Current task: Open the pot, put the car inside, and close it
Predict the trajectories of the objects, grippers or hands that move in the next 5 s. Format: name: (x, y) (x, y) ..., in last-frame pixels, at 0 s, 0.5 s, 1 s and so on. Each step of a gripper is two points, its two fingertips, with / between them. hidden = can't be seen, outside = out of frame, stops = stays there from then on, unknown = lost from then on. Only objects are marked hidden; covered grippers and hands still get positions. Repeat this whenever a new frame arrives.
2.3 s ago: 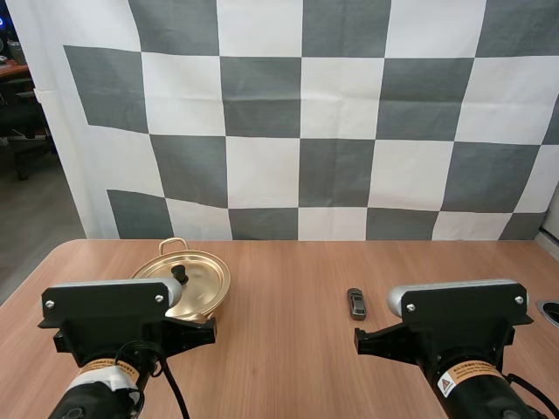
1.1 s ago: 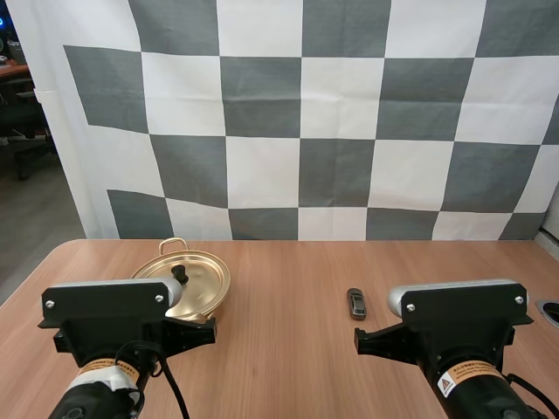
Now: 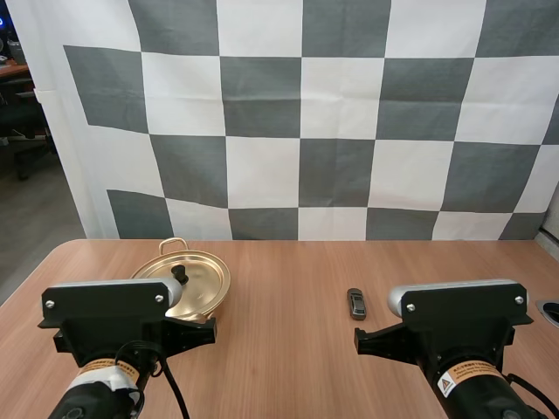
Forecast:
robot's left gripper: (160, 297)/(160, 297) (160, 297)/(160, 297) (160, 297)/(160, 297) (160, 297)/(160, 297) (160, 297)/(160, 297) (160, 297)/(160, 297) (160, 297)/(160, 297) (130, 202)/(130, 202) (118, 146)/(118, 146) (149, 133)/(149, 133) (135, 154)/(135, 154)
robot's right gripper: (407, 298)/(407, 298) (407, 298)/(407, 298) (407, 298)/(407, 298) (407, 298)/(407, 298) (406, 297)/(406, 297) (406, 296)/(406, 296) (406, 296)/(406, 296) (441, 219)/(441, 219) (464, 178)/(465, 178) (397, 167)/(397, 167) (388, 118)/(388, 118)

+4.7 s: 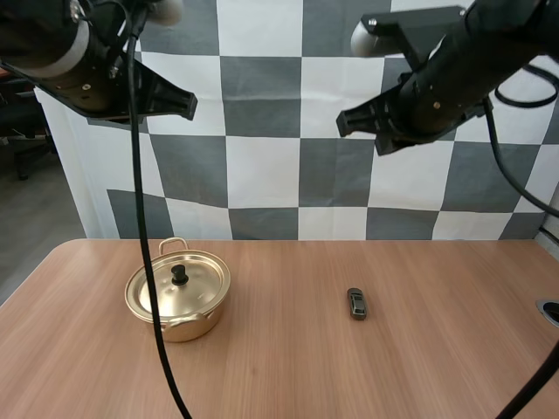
gold pot lid with black knob: (177, 285) (177, 285) (177, 285) (177, 285) (177, 285) (177, 285) (177, 285) (177, 285) (177, 285) (177, 280) (175, 256)
robot's left gripper: (137, 114)/(137, 114) (144, 214)/(144, 214) (148, 232)/(151, 233) (117, 241)/(161, 268) (152, 229)/(193, 249) (167, 249)/(204, 265) (167, 264)/(204, 279) (159, 260)/(197, 275) (161, 265)/(198, 280) (162, 271)/(199, 285) (173, 275)/(188, 280)
robot's right gripper: (384, 146)/(384, 146) (388, 120)/(388, 120) (393, 115)/(393, 115) (391, 114)/(391, 114) (391, 114)/(391, 114) (391, 114)/(391, 114) (392, 114)/(392, 114) stops

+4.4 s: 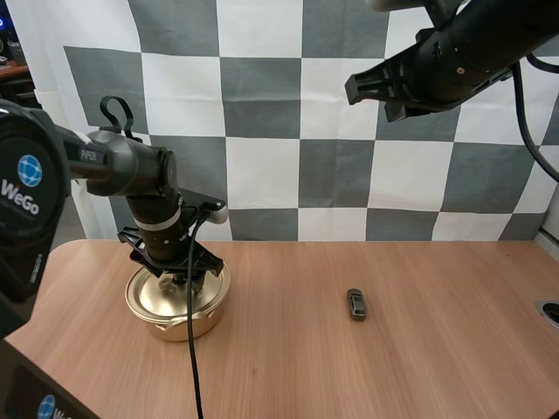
gold pot lid with black knob: (177, 285) (175, 261) (173, 237) (165, 201) (136, 117) (107, 33) stops
robot's left gripper: (162, 272)/(199, 286) (173, 275)/(188, 280) (174, 268)/(188, 273) (163, 210)/(180, 215) (99, 33)/(131, 42) (77, 12)/(113, 25) stops
robot's right gripper: (394, 110)/(394, 110) (393, 110)/(393, 110) (393, 110)/(393, 110) (393, 115)/(393, 115) (363, 228)/(363, 228) (352, 263)/(381, 255) (349, 261)/(385, 247) (330, 276)/(366, 269) (339, 295)/(376, 291) (340, 296)/(376, 291) (340, 319)/(375, 314)

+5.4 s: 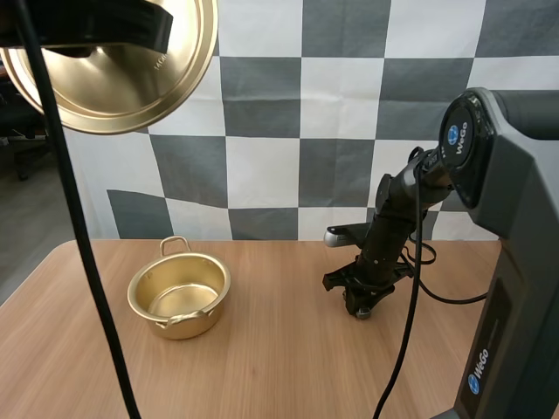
gold pot lid with black knob: (108, 33) (72, 25) (36, 17) (0, 9) (0, 3) stops
small gray toy car: (356, 304) (306, 274) (256, 243) (206, 213) (196, 251) (169, 278) (164, 282) (173, 283) (177, 284) (180, 284) (183, 285)
robot's left gripper: (78, 12)/(114, 25) outside/(97, 10) outside outside outside outside outside outside outside outside outside
robot's right gripper: (349, 318)/(365, 315) (318, 259)/(332, 256) (287, 173)/(301, 168) (220, 205)/(232, 198) (187, 260)/(198, 253) (166, 288)/(177, 280) (163, 285)/(174, 276) (173, 293)/(183, 284) (177, 294)/(187, 285) (176, 295)/(187, 286) (180, 291)/(191, 282)

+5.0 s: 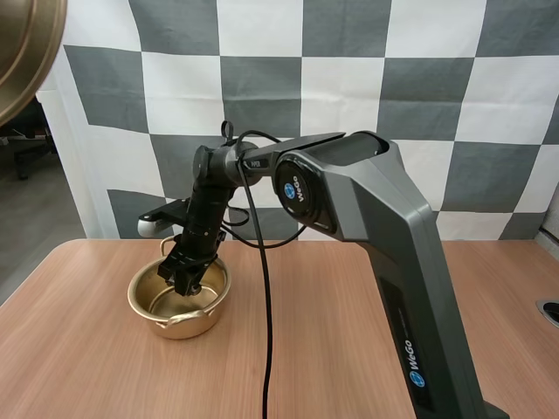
gold pot lid with black knob: (0, 0) (0, 0) (0, 0) (0, 11) (29, 86) (146, 208) (163, 242) (174, 265) (176, 270) (177, 272) (179, 280)
robot's left gripper: outside outside outside outside outside (137, 197)/(156, 206) (164, 239)/(179, 246) (168, 252)/(182, 259) (170, 257)/(184, 264) (171, 260)/(185, 266) (173, 271)/(187, 278)
robot's right gripper: (180, 291)/(191, 282) (177, 296)/(196, 280) (160, 298)/(185, 283) (146, 230)/(171, 213) (212, 68)/(246, 58) outside outside outside stops

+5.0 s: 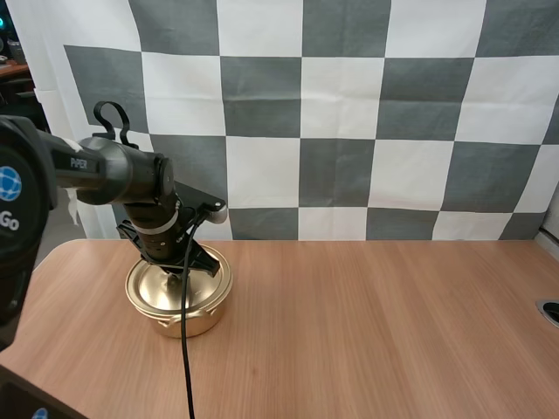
robot's left gripper: (173, 271)/(187, 278) (173, 271)/(187, 278) (162, 264)/(191, 284) (162, 249)/(194, 272) (169, 214)/(187, 222) (113, 6)/(113, 6) outside (80, 46)/(80, 46) (66, 98)/(66, 98) (139, 217)/(139, 217) (163, 294)/(163, 294)
robot's right gripper: outside outside outside outside outside outside outside (439, 69)/(439, 69) (409, 146)/(409, 145) (421, 184)/(422, 184) (395, 230)/(395, 230)

